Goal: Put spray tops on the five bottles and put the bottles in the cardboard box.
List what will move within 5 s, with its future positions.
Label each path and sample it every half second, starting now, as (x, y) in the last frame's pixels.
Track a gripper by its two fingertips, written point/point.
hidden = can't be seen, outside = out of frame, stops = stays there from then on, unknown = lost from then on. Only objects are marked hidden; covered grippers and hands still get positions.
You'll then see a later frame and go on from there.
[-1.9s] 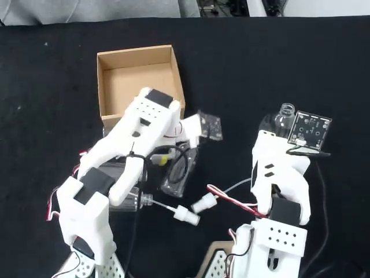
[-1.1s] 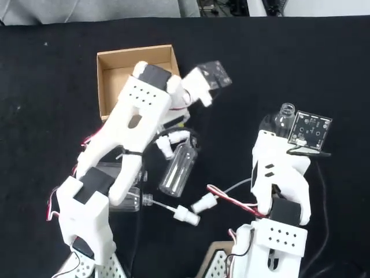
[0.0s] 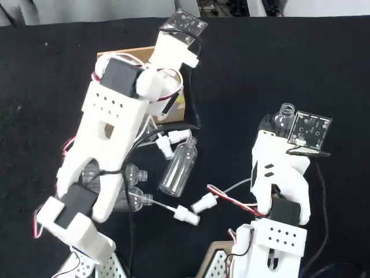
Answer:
clear plastic bottle: (282, 127) (276, 127) (258, 124) (237, 128) (216, 132) (200, 136) (190, 140) (181, 144) (176, 147) stops
white spray top: hidden hidden hidden hidden hidden (109, 89) (102, 85) (96, 81) (98, 80) (99, 80) (93, 81)
clear plastic bottle: (179, 168) (179, 168) (179, 168) (178, 168) (178, 168) (176, 168) (172, 168) (168, 167) (166, 166) stops
left gripper: (173, 94)/(182, 101) (166, 107)/(176, 114) (142, 94)/(153, 97) (129, 90)/(142, 90) (116, 85)/(131, 83) (106, 82)/(120, 77) (100, 79)/(111, 71) (94, 76)/(102, 65) (96, 75)/(104, 64) (97, 75)/(105, 64) (90, 75)/(99, 64)
right gripper: (268, 115)/(297, 122) (262, 115)/(292, 120) (242, 114)/(272, 115) (221, 120)/(250, 118) (199, 126)/(228, 121) (182, 131)/(210, 123) (172, 136)/(199, 125) (161, 141)/(187, 126) (156, 145)/(180, 128) stops

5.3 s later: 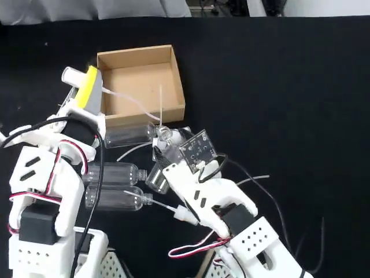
white spray top: (87, 82) (90, 86) (91, 89) (124, 101) (130, 102) (141, 109) (154, 122) (158, 129) (160, 129) (161, 129) (163, 130)
left gripper: (83, 75)/(93, 65) (86, 79)/(96, 69) (88, 82)/(98, 72) (120, 97)/(135, 87) (125, 97)/(141, 89) (135, 103)/(152, 97) (147, 114)/(165, 112) (148, 117)/(168, 117) (135, 107)/(160, 106) (125, 106)/(149, 104) (126, 111)/(151, 110)

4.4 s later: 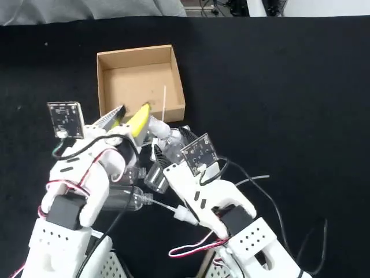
white spray top: (161, 129) (163, 130) (165, 132) (165, 134) (163, 133) (160, 131) (162, 130) (165, 128) (168, 130) (171, 135) (173, 140)
left gripper: (124, 105)/(149, 103) (126, 110)/(151, 109) (131, 112)/(155, 113) (131, 114)/(156, 116) (126, 119)/(151, 121) (123, 123)/(148, 125) (126, 121)/(150, 124) (123, 120)/(148, 123) (123, 120)/(148, 123) (127, 120)/(151, 123) (131, 120)/(154, 124)

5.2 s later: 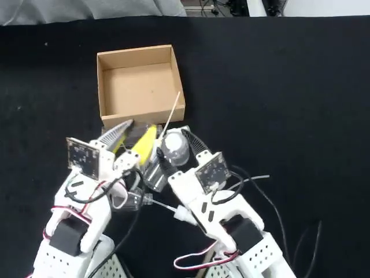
clear plastic bottle: (175, 148) (184, 145) (192, 142) (198, 140) (206, 131) (201, 103) (182, 79) (160, 68) (137, 62) (121, 53) (114, 48)
white spray top: (174, 142) (183, 138) (191, 134) (198, 132) (210, 129) (201, 91) (177, 59) (153, 47) (129, 42) (113, 33) (107, 28)
left gripper: (133, 120)/(156, 124) (102, 121)/(115, 122) (76, 123)/(81, 123) (69, 136)/(75, 136) (63, 142)/(68, 142) (62, 141)/(66, 141) (59, 141)/(64, 142) stops
right gripper: (158, 148)/(182, 129) (167, 142)/(193, 125) (175, 137)/(203, 122) (181, 135)/(210, 119) (188, 129)/(221, 110) (180, 96)/(215, 79) (162, 74)/(193, 63) (141, 64)/(170, 55) (119, 61)/(146, 50) (104, 53)/(131, 42) (97, 46)/(123, 37)

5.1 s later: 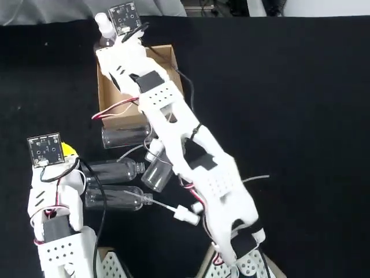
clear plastic bottle: (113, 47) (112, 53) (112, 59) (112, 62) (112, 63) stops
white spray top: (106, 27) (107, 33) (108, 39) (108, 42) stops
right gripper: (96, 45)/(122, 36) (96, 49)/(122, 41) (96, 54)/(122, 47) (97, 57)/(123, 50) (97, 58)/(123, 52) (97, 58)/(123, 52) (97, 58)/(123, 52) (98, 59)/(125, 53) (102, 67)/(127, 58) (106, 75)/(130, 63) (109, 80)/(137, 66)

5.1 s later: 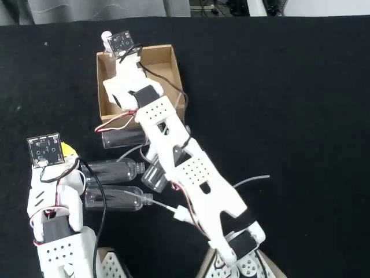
white spray top: (110, 43) (110, 43) (100, 38) (99, 39) (102, 41) stops
right gripper: (109, 80)/(138, 65) (109, 80)/(139, 65) (105, 76)/(136, 62) (105, 77)/(136, 63) (108, 82)/(137, 68) (111, 83)/(139, 67) (115, 83)/(141, 66) (120, 84)/(146, 66) (125, 84)/(150, 67) (133, 100)/(159, 86) (141, 119)/(169, 110)

